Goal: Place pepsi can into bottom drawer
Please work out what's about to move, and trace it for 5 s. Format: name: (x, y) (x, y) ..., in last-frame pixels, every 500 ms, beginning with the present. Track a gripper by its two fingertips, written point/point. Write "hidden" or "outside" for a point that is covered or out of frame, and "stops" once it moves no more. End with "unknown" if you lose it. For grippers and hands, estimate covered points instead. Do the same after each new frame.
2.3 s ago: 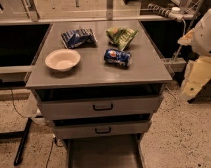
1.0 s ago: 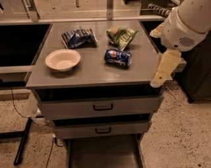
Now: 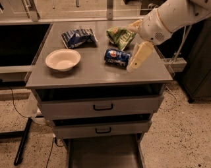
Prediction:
blue pepsi can: (118, 58) (118, 58) (118, 58) (118, 58) (118, 58) (117, 58) (119, 59) (121, 60) (125, 61) (134, 75) (143, 88)
robot gripper with yellow fingers: (130, 70)/(127, 28) (120, 70)/(120, 33) (117, 70)/(119, 37) (117, 71)/(120, 41) (115, 70)/(119, 44) (115, 66)/(118, 48) (116, 65)/(119, 50) (119, 66)/(122, 50) (123, 68)/(126, 51) (132, 83)/(135, 64) (140, 98)/(144, 77)

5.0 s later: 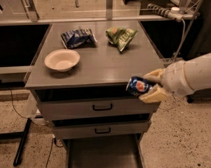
blue pepsi can: (143, 88) (143, 99) (138, 105) (130, 118) (125, 128) (124, 131) (121, 136) (118, 143) (116, 149) (114, 150) (113, 150)
robot gripper with yellow fingers: (140, 98)/(144, 77) (141, 109)/(145, 89) (136, 115)/(139, 95) (128, 126)/(132, 109) (122, 135)/(127, 120) (121, 138)/(126, 124) (119, 143)/(124, 129) (116, 151)/(120, 137) (115, 157)/(119, 143) (113, 157)/(116, 144) (112, 157)/(115, 144)

